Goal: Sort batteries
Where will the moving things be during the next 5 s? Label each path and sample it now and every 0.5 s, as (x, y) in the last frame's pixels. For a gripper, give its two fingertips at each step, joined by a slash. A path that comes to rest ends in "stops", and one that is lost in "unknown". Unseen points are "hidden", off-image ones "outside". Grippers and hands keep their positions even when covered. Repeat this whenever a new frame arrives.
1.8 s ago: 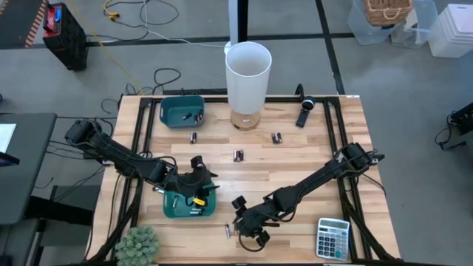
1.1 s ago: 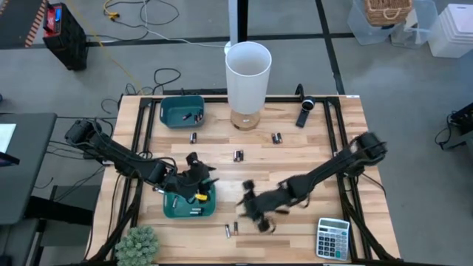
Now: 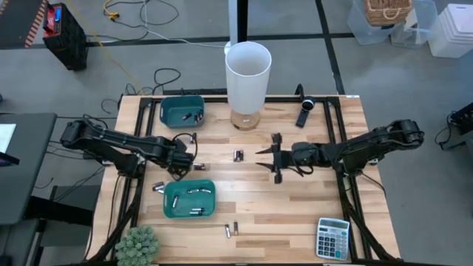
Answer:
robot's left gripper: (167, 158)/(173, 165) (152, 164)/(156, 172) (147, 170)/(149, 178) (149, 169)/(152, 177) (156, 174)/(159, 181) (167, 161)/(171, 168) (186, 139)/(192, 143) stops

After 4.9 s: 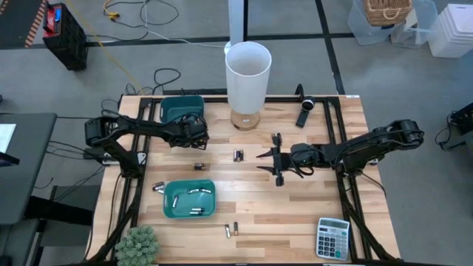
silver battery: hidden hidden hidden hidden hidden (200, 137) (199, 160) (198, 188) (199, 201) (200, 206) (200, 206)
robot's left gripper: (186, 139)/(194, 140) (187, 140)/(194, 142) (189, 140)/(196, 142) (192, 141)/(195, 142) (192, 140)/(194, 141) (198, 139)/(199, 140) (200, 160)/(200, 161) (195, 193)/(195, 194) (193, 195)/(195, 202) (198, 161)/(202, 168) (194, 145)/(200, 150)
robot's right gripper: (257, 167)/(256, 157) (257, 167)/(256, 157) (257, 167)/(256, 157) (257, 167)/(256, 157) (257, 167)/(256, 157) (257, 167)/(256, 157) (256, 167)/(256, 157) (256, 166)/(255, 156) (255, 160)/(256, 150) (253, 146)/(255, 137) (242, 143)/(244, 134)

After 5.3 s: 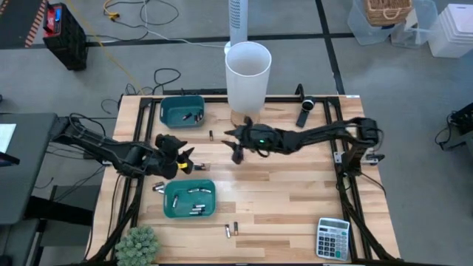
robot's left gripper: (188, 142)/(194, 148) (178, 143)/(184, 148) (173, 142)/(178, 147) stops
robot's right gripper: (221, 142)/(224, 133) (205, 138)/(210, 131) (207, 134)/(213, 127) (210, 135)/(216, 128) (207, 136)/(213, 129) stops

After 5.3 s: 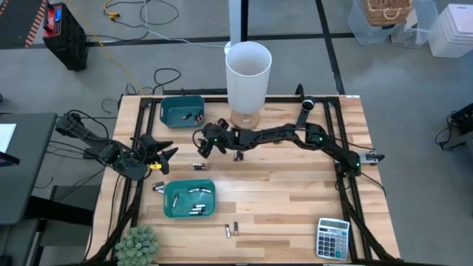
robot's right gripper: (199, 138)/(205, 130) (183, 142)/(187, 129) (180, 132)/(186, 121) (198, 133)/(204, 125) (202, 137)/(208, 129) (202, 136)/(209, 128) (207, 141)/(212, 132) (211, 141)/(213, 137) (211, 140)/(211, 139) (201, 137)/(202, 136) (187, 121)/(187, 119)

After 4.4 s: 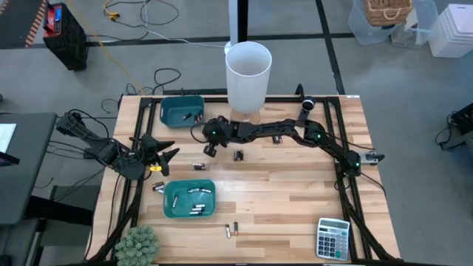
robot's right gripper: (205, 137)/(206, 136) (187, 128)/(187, 126) (189, 104)/(190, 102) (187, 104)/(188, 103) (179, 104)/(180, 102) (181, 106)/(182, 105) (182, 106)/(184, 104) (176, 109)/(182, 101) (174, 119)/(179, 111) (175, 127)/(180, 118) (183, 145)/(185, 135)

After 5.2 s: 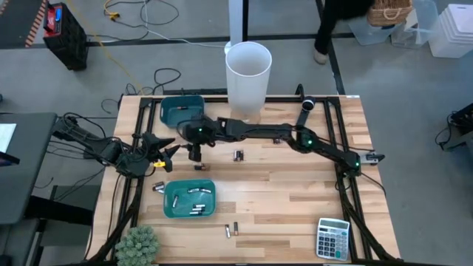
robot's left gripper: (176, 139)/(181, 145) (175, 139)/(180, 145) (181, 143)/(186, 149) (184, 138)/(190, 143) (190, 131)/(195, 136) stops
robot's right gripper: (181, 146)/(182, 136) (209, 133)/(211, 123) (251, 138)/(254, 128) (271, 146)/(275, 137) (270, 151)/(274, 143) (252, 159)/(254, 150) (241, 161)/(244, 150) (240, 158)/(244, 148) stops

